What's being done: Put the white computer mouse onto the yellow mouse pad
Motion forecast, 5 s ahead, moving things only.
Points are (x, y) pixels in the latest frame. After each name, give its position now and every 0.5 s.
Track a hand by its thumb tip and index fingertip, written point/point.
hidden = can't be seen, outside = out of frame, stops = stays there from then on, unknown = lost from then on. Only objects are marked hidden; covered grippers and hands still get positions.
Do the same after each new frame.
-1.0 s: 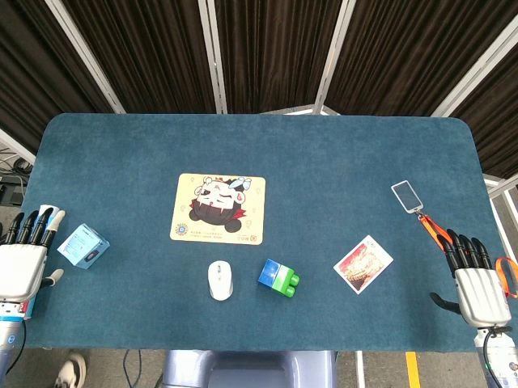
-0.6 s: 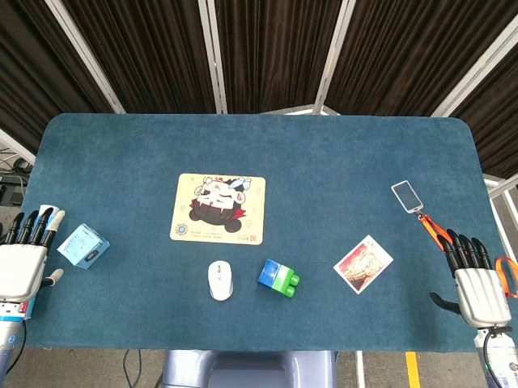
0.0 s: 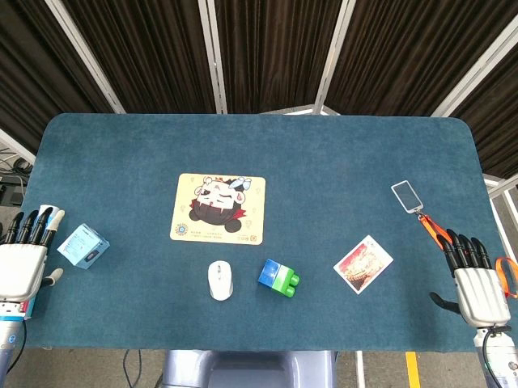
white computer mouse: (220, 280) (220, 280) (220, 280) (220, 280) (220, 280) (220, 278) (218, 267) (214, 235) (214, 212) (221, 207) (228, 211)
left robot hand: (61, 270)/(62, 212) (98, 262)/(126, 213) (164, 272)/(192, 257) (201, 279)/(227, 268) (208, 281)/(235, 275) (209, 279)/(237, 275) (208, 268)/(235, 263) (203, 238)/(231, 231) (204, 215)/(231, 208) (210, 210)/(239, 205) (217, 212)/(255, 201)

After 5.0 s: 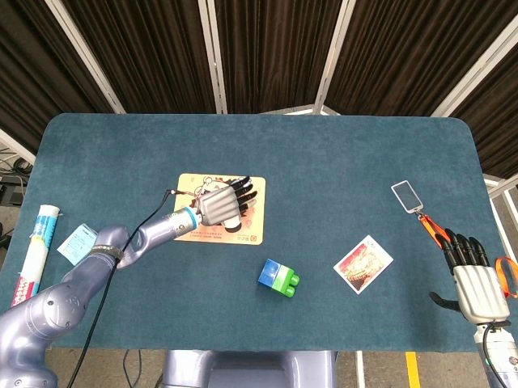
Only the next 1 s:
left robot hand: (217, 212)/(255, 201) (215, 213)/(252, 196) (171, 224)/(200, 199)

